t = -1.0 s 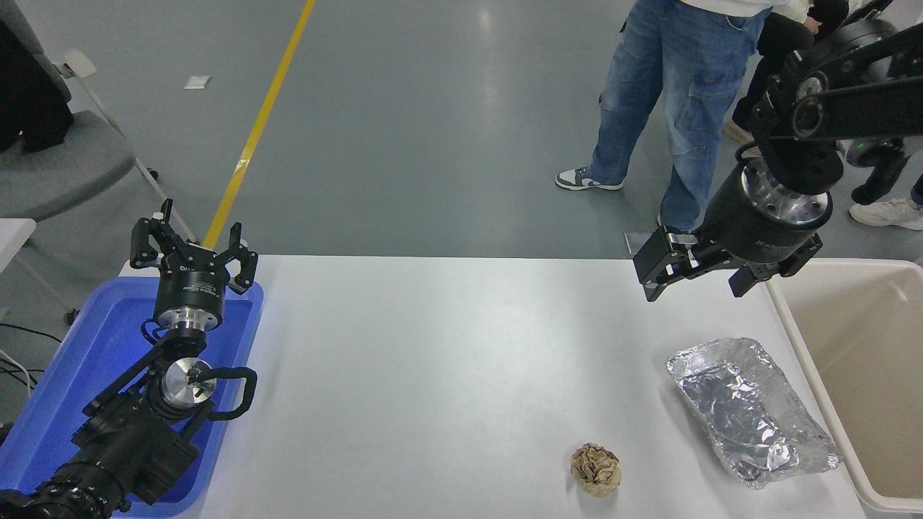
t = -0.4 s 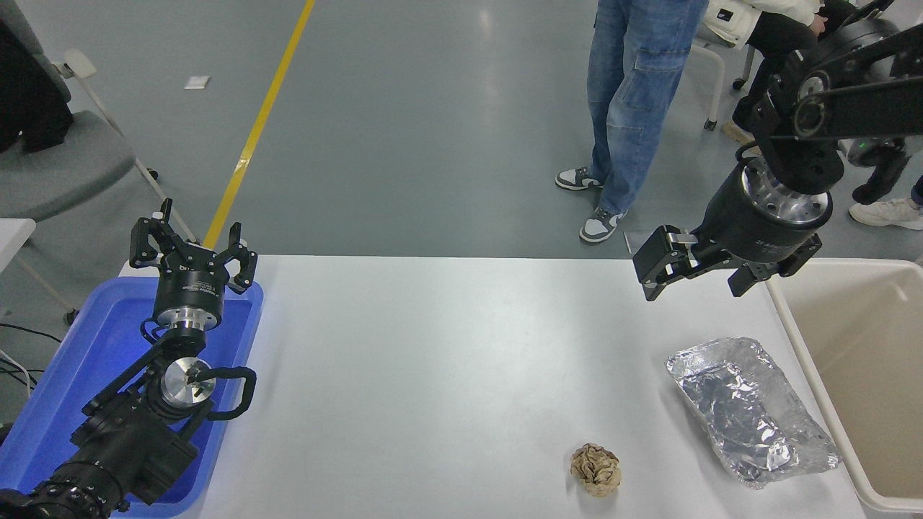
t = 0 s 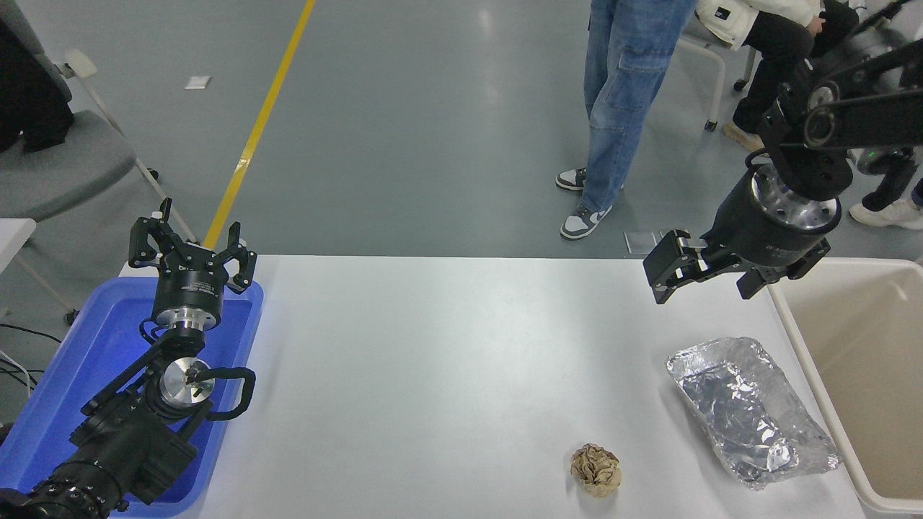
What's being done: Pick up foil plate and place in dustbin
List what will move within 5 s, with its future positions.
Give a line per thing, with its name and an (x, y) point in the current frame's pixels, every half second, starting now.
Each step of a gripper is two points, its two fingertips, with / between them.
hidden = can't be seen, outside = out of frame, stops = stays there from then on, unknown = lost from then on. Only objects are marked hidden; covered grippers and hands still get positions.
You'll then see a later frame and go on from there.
crumpled foil plate: (750, 409) (750, 409) (750, 409) (750, 409) (756, 408) (754, 399) (796, 355) (820, 304) (835, 278) (885, 288) (913, 313)
robot's right gripper: (666, 297)/(744, 293) (733, 329)/(801, 322) (784, 368)/(847, 355) (772, 401)/(832, 392) (790, 402)/(790, 402) (786, 397)/(786, 397) (837, 344)/(837, 344) (871, 282)/(871, 282) (893, 249)/(893, 249) outside outside

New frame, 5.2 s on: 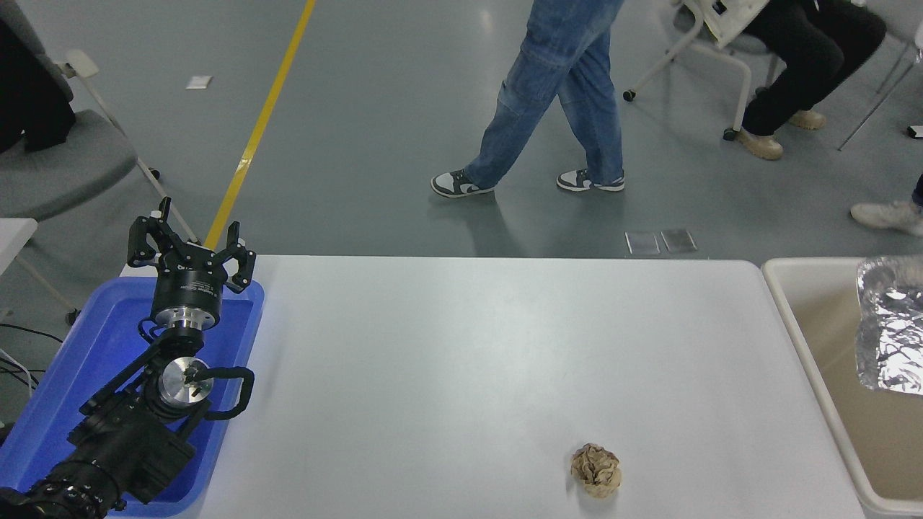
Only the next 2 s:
crumpled foil plate: (911, 326) (894, 349) hidden hidden hidden
robot's right gripper: outside outside (903, 348)/outside (814, 312)/(872, 341) (735, 327)/(802, 333)

